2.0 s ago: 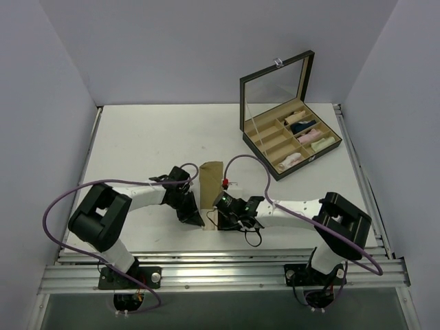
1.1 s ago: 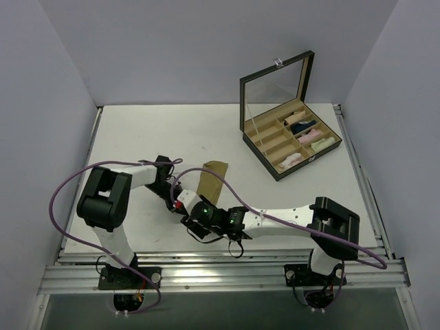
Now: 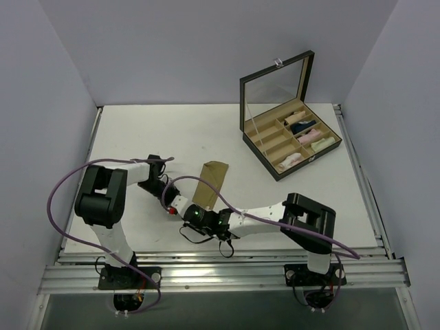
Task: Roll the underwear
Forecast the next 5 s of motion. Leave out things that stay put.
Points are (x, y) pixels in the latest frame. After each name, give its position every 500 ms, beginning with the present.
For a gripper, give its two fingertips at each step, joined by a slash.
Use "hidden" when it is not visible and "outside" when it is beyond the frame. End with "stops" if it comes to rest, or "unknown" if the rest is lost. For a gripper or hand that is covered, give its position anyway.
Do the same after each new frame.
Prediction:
olive-tan underwear: (207, 191) (206, 184) (205, 187) (206, 184) (207, 182) (207, 181) (208, 180) (209, 178) (210, 176) (212, 175) (216, 173)
robot's left gripper: (190, 214)/(192, 211) (174, 200)/(179, 196) (175, 197)/(180, 192) (176, 201)/(182, 195) (173, 192)/(179, 187) (177, 192)/(183, 187) (178, 194)/(184, 189) (175, 190)/(182, 185) (177, 191)/(182, 186) (182, 185)/(187, 180) (186, 182)/(190, 178)
robot's right gripper: (197, 221)/(197, 221) (188, 207)/(188, 207) (189, 210)/(189, 210) (188, 201)/(188, 201) (189, 197)/(189, 197) (189, 195)/(189, 195) (189, 194)/(190, 194) (190, 191)/(191, 191) (192, 187)/(192, 187) (193, 186)/(193, 186) (195, 182)/(196, 182)

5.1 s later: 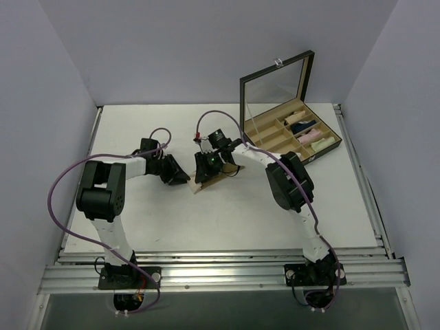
olive-tan underwear: (217, 173) (218, 172) (219, 172) (219, 172) (219, 172) (223, 172) (219, 182) (218, 188) (217, 192) stops
robot's left gripper: (186, 182)/(190, 178) (189, 180)/(193, 177) (190, 180)/(193, 176) (190, 180)/(194, 176) (193, 179)/(196, 175) (197, 178)/(197, 178) (193, 192)/(193, 192) (190, 201)/(190, 201) (188, 203)/(189, 203) (188, 203)/(189, 203) (181, 204)/(184, 201)
robot's right gripper: (196, 181)/(198, 181) (199, 174)/(201, 173) (196, 185)/(197, 184) (197, 186)/(199, 185) (197, 186)/(199, 185) (201, 186)/(206, 183) (191, 197)/(197, 192) (184, 204)/(189, 199) (185, 209)/(189, 206) (188, 209)/(192, 206) (192, 204)/(192, 204)

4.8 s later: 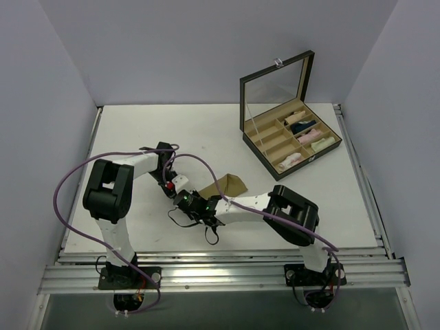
olive-tan underwear: (217, 192) (220, 194) (223, 195) (225, 196) (227, 196) (228, 196) (229, 197) stops
robot's left gripper: (188, 203)/(188, 203) (171, 198)/(178, 193) (186, 198)/(193, 194) (188, 198)/(197, 194) (199, 208)/(209, 202) (198, 210)/(205, 206) (199, 208)/(207, 204) (197, 209)/(207, 202) (201, 206)/(206, 203) (204, 205)/(204, 205) (203, 208)/(203, 207)
robot's right gripper: (191, 206)/(191, 206) (198, 201)/(198, 201) (202, 209)/(202, 209) (207, 211)/(207, 211) (208, 211)/(208, 211) (209, 211)/(209, 211) (210, 211)/(210, 211) (210, 211)/(210, 211) (210, 211)/(210, 211) (204, 212)/(210, 208) (205, 216)/(212, 210)

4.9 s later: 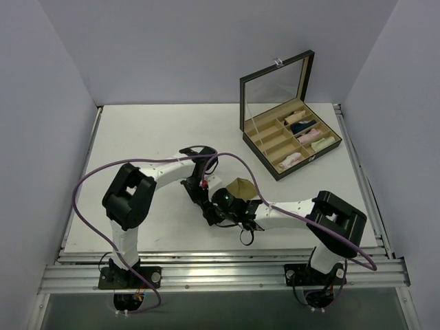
olive-tan underwear: (232, 197) (232, 197) (232, 198) (234, 204) (236, 207) (238, 210) (239, 212) (234, 212) (233, 213) (233, 213) (229, 214)
robot's left gripper: (203, 207)/(203, 207) (203, 208)/(203, 208) (200, 208)/(201, 208) (191, 198)/(198, 193) (201, 209)/(208, 204) (207, 211)/(215, 206) (215, 212)/(217, 211) (207, 215)/(209, 214) (205, 215)/(207, 215) (204, 216)/(206, 215) (179, 208)/(185, 204)
robot's right gripper: (204, 216)/(211, 210) (203, 222)/(210, 216) (206, 214)/(206, 214) (213, 219)/(213, 219) (215, 220)/(215, 220) (215, 220)/(215, 220) (211, 218)/(215, 218) (206, 219)/(213, 216) (201, 228)/(208, 223) (205, 227)/(209, 225) (209, 230)/(209, 230)

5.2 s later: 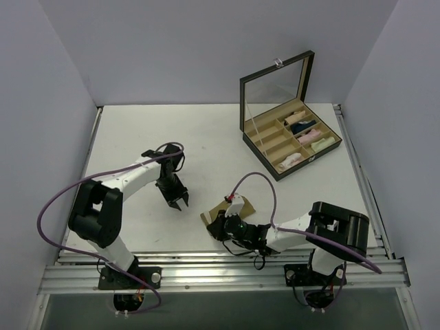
robot's left gripper: (180, 209)/(187, 205) (200, 211)/(207, 206) (196, 217)/(205, 212) (199, 219)/(207, 216) (201, 219)/(203, 219) (200, 219)/(202, 219) (198, 219)/(200, 219) (186, 206)/(194, 201) (199, 218)/(208, 214) (200, 223)/(209, 220) (207, 222)/(211, 220)
robot's right gripper: (209, 229)/(210, 229) (206, 229)/(206, 229) (206, 229)/(206, 229) (205, 229)/(205, 229) (205, 228)/(210, 227) (198, 231)/(206, 227) (203, 229)/(204, 228) (209, 231)/(209, 231) (208, 231)/(209, 231) (207, 231)/(208, 231) (204, 233)/(212, 231)

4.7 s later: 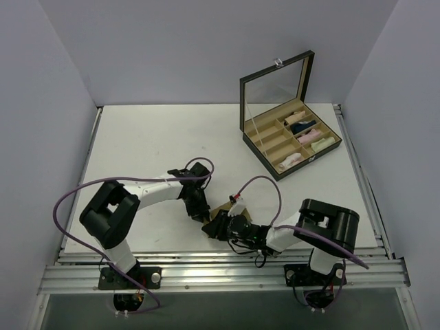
olive-tan underwear: (228, 218) (228, 218) (228, 218) (218, 213) (209, 210) (206, 209) (202, 208) (202, 207) (205, 205) stops
robot's left gripper: (206, 221)/(210, 220) (207, 222)/(211, 221) (207, 222)/(211, 221) (196, 224)/(200, 222) (177, 218)/(186, 213) (182, 221)/(191, 216) (183, 216)/(192, 210) (181, 218)/(189, 212) (191, 211)/(192, 210) stops
robot's right gripper: (204, 231)/(207, 231) (202, 232)/(211, 228) (204, 234)/(212, 230) (205, 231)/(205, 231) (199, 225)/(199, 225) (195, 224)/(195, 224) (191, 223)/(192, 223) (191, 222)/(192, 222) (196, 217)/(202, 215) (196, 216)/(203, 211) (191, 217)/(198, 212)

